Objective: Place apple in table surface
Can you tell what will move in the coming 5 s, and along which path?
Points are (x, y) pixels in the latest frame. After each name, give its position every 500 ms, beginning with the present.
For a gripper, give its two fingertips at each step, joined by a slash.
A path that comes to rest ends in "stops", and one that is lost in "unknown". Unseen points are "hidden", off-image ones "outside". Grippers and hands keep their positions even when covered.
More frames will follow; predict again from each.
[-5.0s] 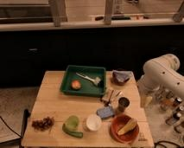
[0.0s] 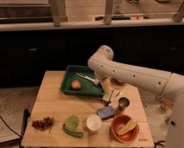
robot's right gripper: (105, 90)/(97, 74) (101, 90)/(93, 73) (96, 89)/(89, 72) (92, 88)/(86, 72) (89, 87)/(83, 71) (85, 87)/(80, 71) (83, 87)/(78, 71) (82, 88)/(78, 72) (81, 89)/(78, 74) (82, 91)/(78, 75) (82, 91)/(78, 76)

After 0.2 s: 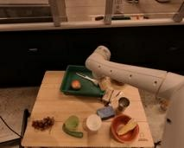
robot's right gripper: (103, 90)/(95, 74) (100, 89)/(92, 73) (96, 88)/(89, 72) (91, 88)/(85, 71) (86, 87)/(80, 71) (83, 87)/(79, 71) (82, 87)/(78, 71) (81, 89)/(78, 73) (82, 90)/(78, 74) (82, 91)/(78, 75) (82, 92)/(78, 76)

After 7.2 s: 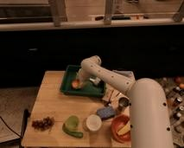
red-yellow apple: (76, 84) (75, 84) (74, 83) (73, 82) (68, 84) (64, 86) (61, 90) (60, 94) (60, 98) (60, 101) (60, 104)
robot's right gripper: (78, 84)/(78, 84) (77, 84)/(77, 83) (76, 82)/(75, 81) (73, 79)/(73, 78) (69, 79)/(68, 78) (63, 83)/(62, 82) (60, 87)/(59, 86) (59, 92)/(58, 91) (59, 96)/(58, 95) (58, 99)/(57, 98) (58, 101)/(57, 100)

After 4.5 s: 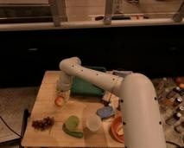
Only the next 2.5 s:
robot's right gripper: (58, 99)/(57, 98) (58, 101)/(57, 100) (59, 103)/(55, 100) (64, 106)/(50, 97) (65, 106)/(50, 96) (65, 106)/(49, 96)

